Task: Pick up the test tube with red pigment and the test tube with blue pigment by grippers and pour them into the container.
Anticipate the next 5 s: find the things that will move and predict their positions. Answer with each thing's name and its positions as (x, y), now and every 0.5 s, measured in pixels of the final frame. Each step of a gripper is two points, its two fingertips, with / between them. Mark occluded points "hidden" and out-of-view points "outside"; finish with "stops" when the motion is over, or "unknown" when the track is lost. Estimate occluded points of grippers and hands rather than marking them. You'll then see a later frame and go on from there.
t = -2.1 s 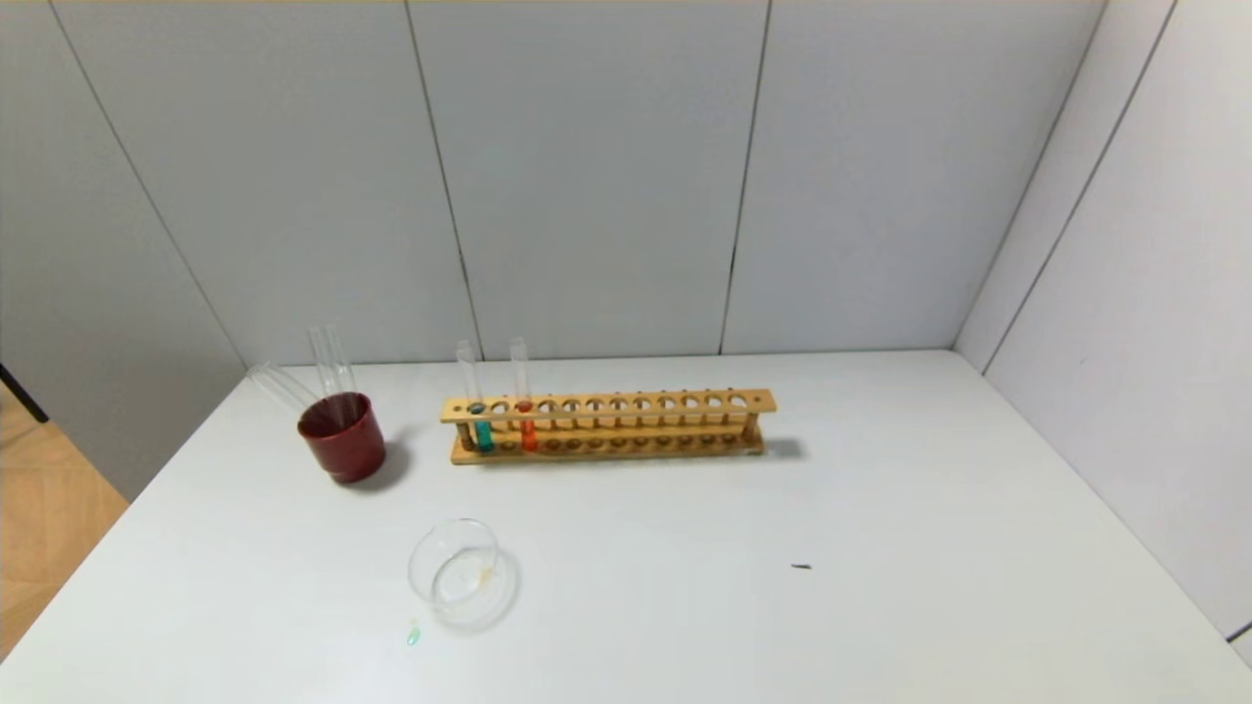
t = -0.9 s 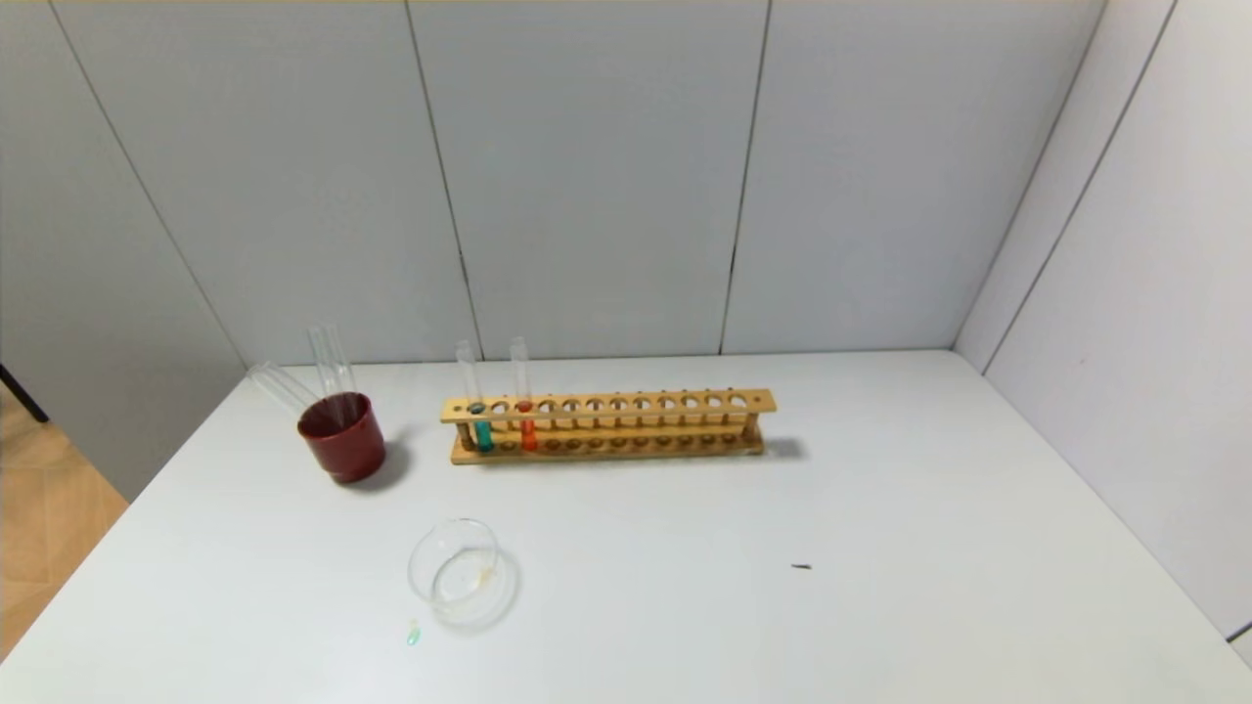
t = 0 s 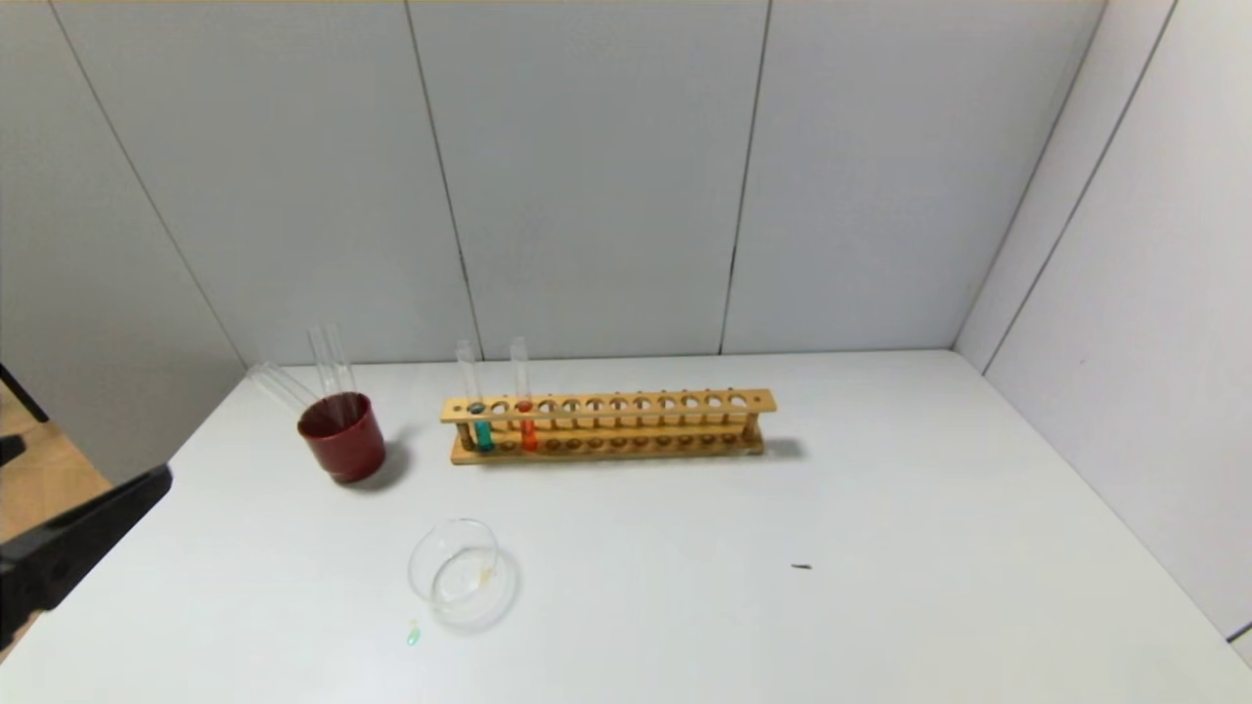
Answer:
robot's left gripper: (43, 450)/(174, 473) (272, 322)/(368, 337) (381, 302)/(459, 314) (424, 332)/(496, 346) (432, 354)/(501, 368) (429, 369)/(498, 382) (434, 375)/(501, 387) (435, 372)/(502, 383) (437, 371)/(504, 383) (444, 374)/(499, 383) (466, 379)/(476, 381)

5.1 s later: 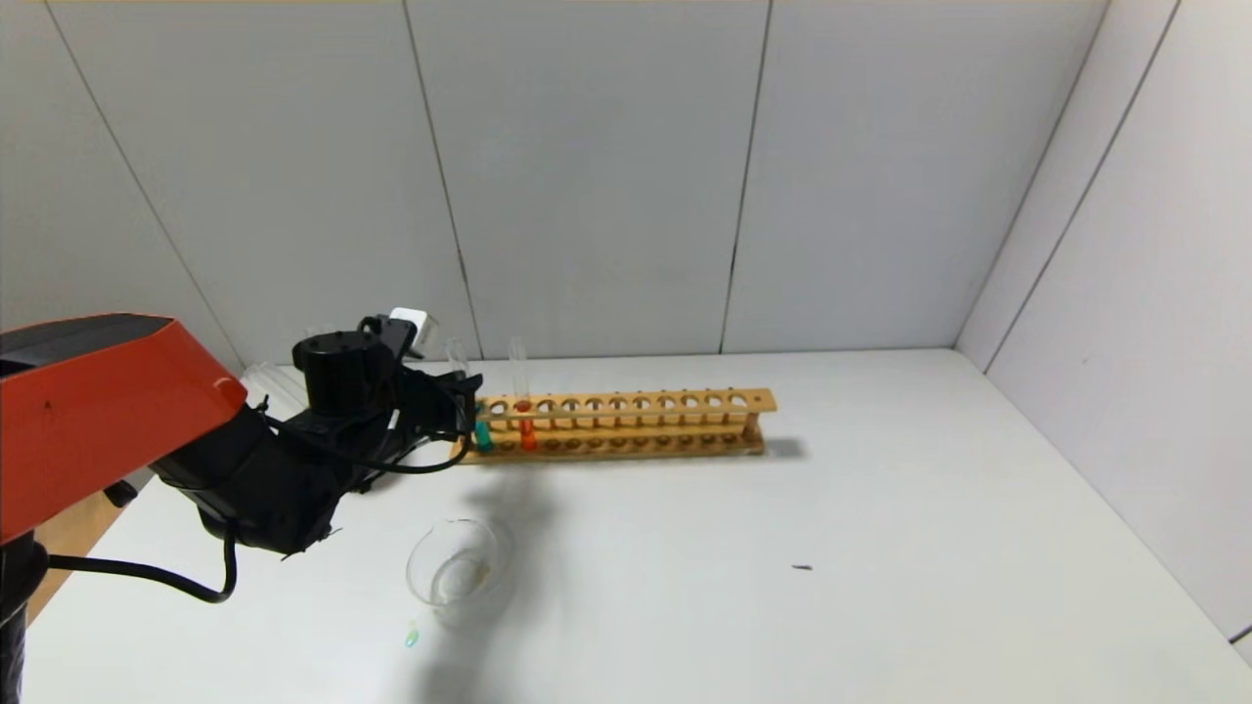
test tube with blue pigment: (469, 397) (469, 396) (471, 391) (473, 382) (472, 366) (468, 355) (461, 342) (453, 332) (444, 328) (424, 362) (378, 423)
robot's left gripper: (466, 379)/(476, 381) (467, 378)/(477, 380) (477, 366)/(487, 368) (479, 360)/(489, 362) (470, 344)/(481, 346) (462, 333)/(473, 335) (455, 320)/(465, 321) (451, 311)/(462, 312) (446, 302)/(458, 302) (429, 338)/(441, 339) (383, 393)/(396, 396)

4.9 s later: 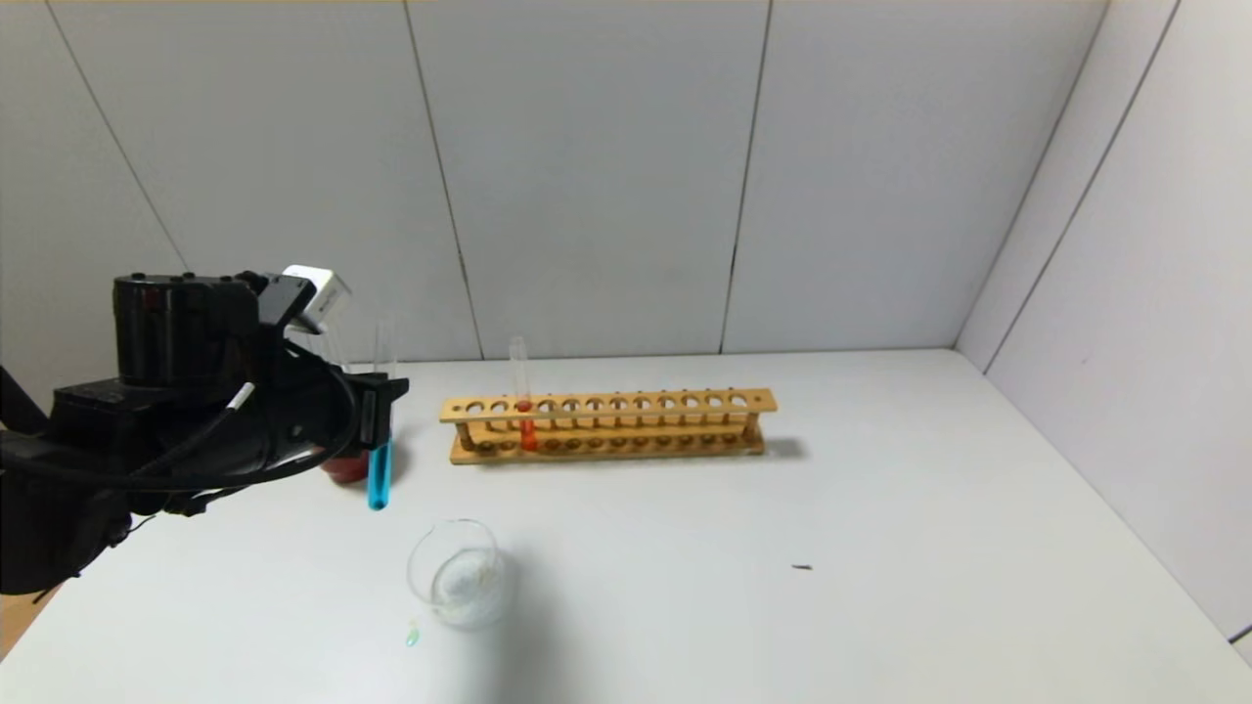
test tube with blue pigment: (381, 415) (356, 481) (337, 558) (308, 594) (295, 613) (293, 623) (293, 627) (293, 624) (297, 618) (305, 610) (319, 600)
robot's left gripper: (389, 385)/(402, 388) (368, 441)/(381, 446) (363, 517)/(376, 524) (346, 548)/(358, 557) (342, 571)/(352, 581) (347, 586)/(357, 597) (350, 590)/(359, 601) (357, 585)/(365, 596) (357, 583)/(366, 593) (359, 575)/(367, 586) (382, 570)/(391, 582)

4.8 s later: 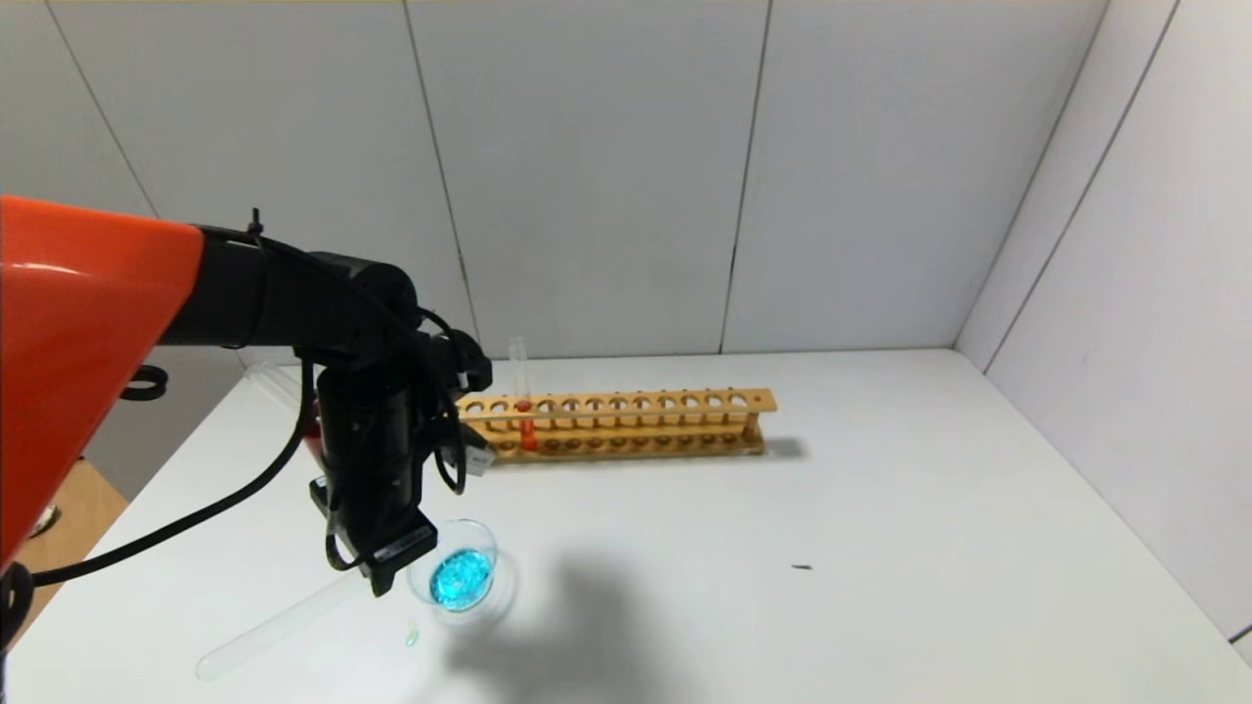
test tube with blue pigment: (315, 602) (324, 597) (333, 598) (334, 600) (330, 594) (325, 587) (307, 530) (281, 430) (280, 342) (296, 344) (312, 345)
robot's left gripper: (375, 572)/(383, 583) (378, 575)/(387, 586) (382, 577)/(390, 588) (379, 581)/(387, 593) (381, 580)/(389, 592) (375, 565)/(385, 577) (355, 486)/(368, 494) (316, 374)/(331, 377) (292, 304)/(308, 305) (301, 280)/(316, 279) (301, 285)/(314, 282)

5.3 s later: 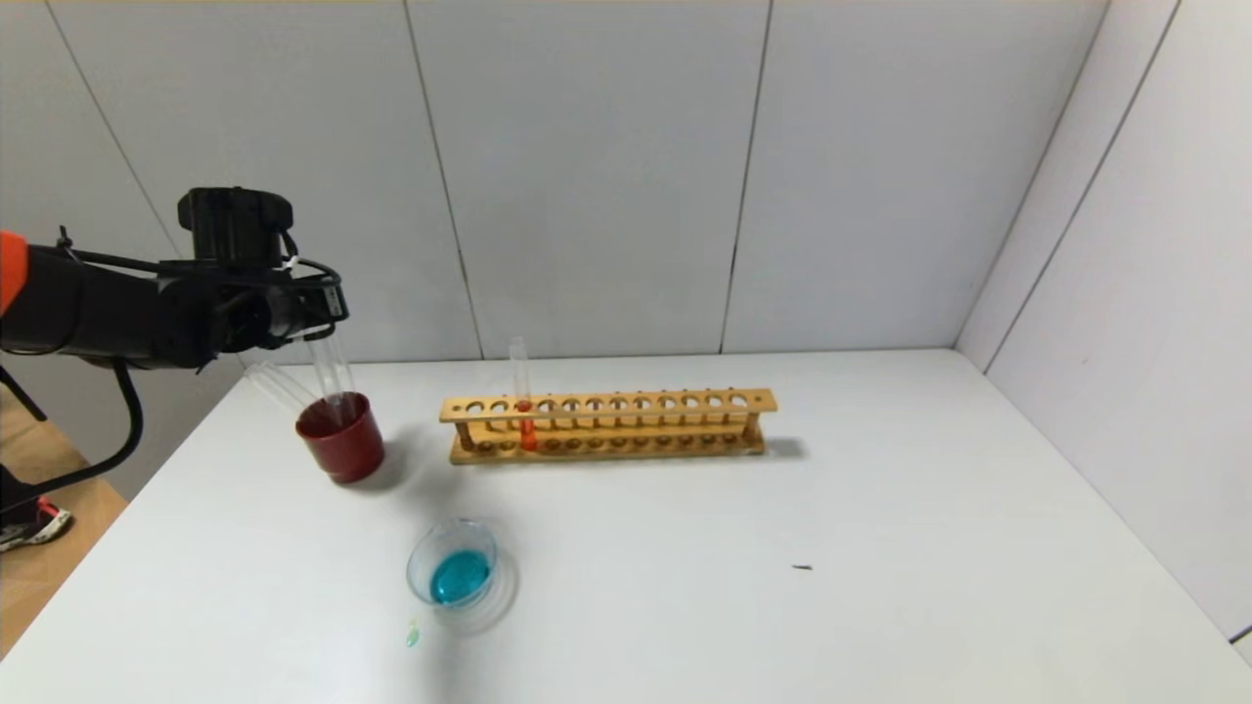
test tube with blue pigment: (323, 346) (325, 365) (329, 377) (333, 387) (338, 398) stops
robot's left gripper: (309, 312)/(321, 309) (314, 335)/(326, 332) (316, 338)/(329, 335) (319, 349)/(332, 346) (318, 361)/(337, 357) (290, 362)/(363, 346) (271, 347)/(361, 328) (283, 333)/(379, 323) (352, 342)/(448, 340) (435, 367)/(526, 371) (472, 362)/(554, 366)

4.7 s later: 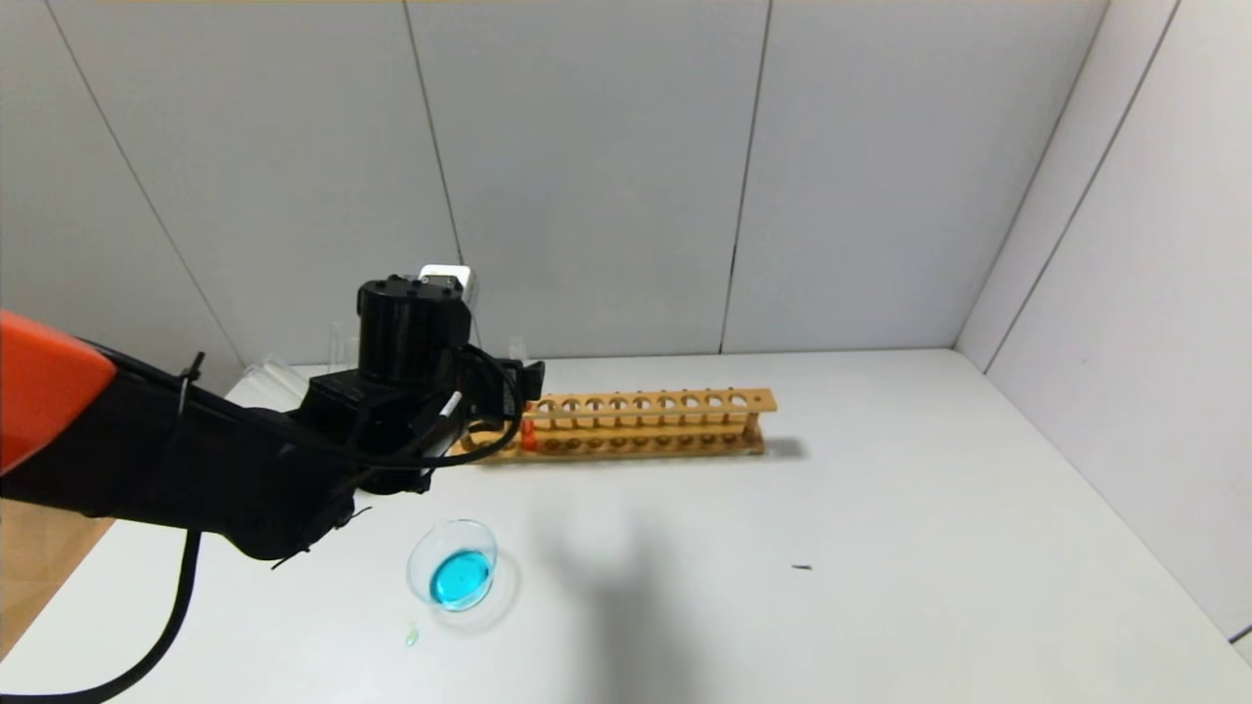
test tube with red pigment: (524, 395) (524, 395) (524, 395) (524, 395) (524, 395) (522, 385) (519, 371) (516, 356) (506, 335) (497, 313) (448, 335)
robot's left gripper: (456, 364)/(543, 368) (476, 359)/(556, 362) (485, 349)/(561, 353) (495, 351)/(558, 354) (520, 357)/(533, 357) (519, 357)/(532, 358) (517, 346)/(530, 347) (511, 327)/(525, 328) (505, 293)/(520, 293) (497, 275)/(512, 275) (448, 305)/(465, 307)

